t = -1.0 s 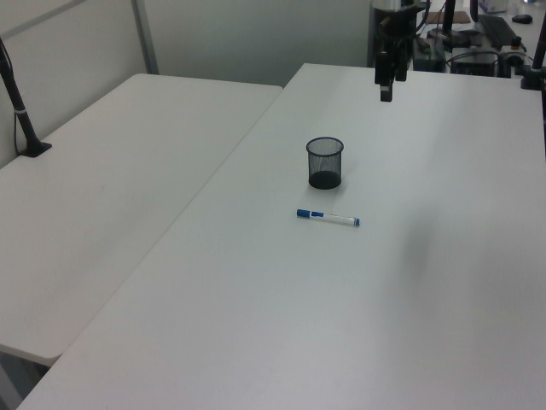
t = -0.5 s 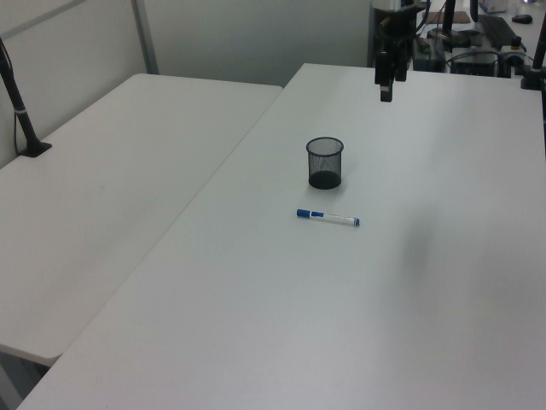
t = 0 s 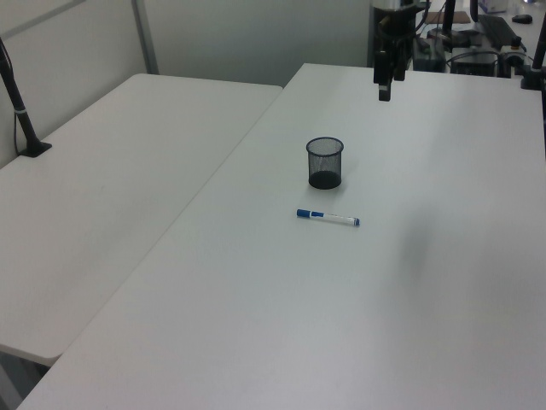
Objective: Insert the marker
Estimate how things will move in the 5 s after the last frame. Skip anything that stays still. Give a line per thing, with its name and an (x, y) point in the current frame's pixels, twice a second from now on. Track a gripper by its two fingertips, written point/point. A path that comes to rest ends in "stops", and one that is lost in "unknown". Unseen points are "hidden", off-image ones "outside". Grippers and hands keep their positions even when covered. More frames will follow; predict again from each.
blue and white marker: (328, 218) (328, 218) (328, 218) (328, 218) (328, 218) (328, 218) (328, 218) (327, 218) (315, 199) (313, 146) (324, 122)
gripper: (399, 81)/(385, 99) (392, 85)/(378, 103) (374, 108)/(361, 128) (352, 147)/(341, 169) (333, 175)/(321, 198) (323, 200)/(312, 217) (316, 207)/(307, 222) (311, 214)/(308, 219) (298, 193)/(295, 197) (298, 138)/(295, 141) (311, 112)/(307, 115)

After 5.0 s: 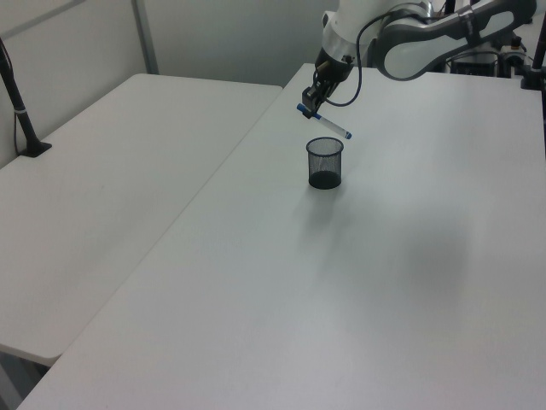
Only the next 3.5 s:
blue and white marker: (324, 121) (318, 119) (313, 130) (318, 130) (320, 157) stops
gripper: (311, 112)/(307, 115) (306, 110)/(302, 112) (301, 120)/(298, 123) (305, 120)/(294, 128) (310, 108)/(289, 124) (314, 106)/(292, 124) (350, 99)/(330, 118) (398, 69)/(385, 86)

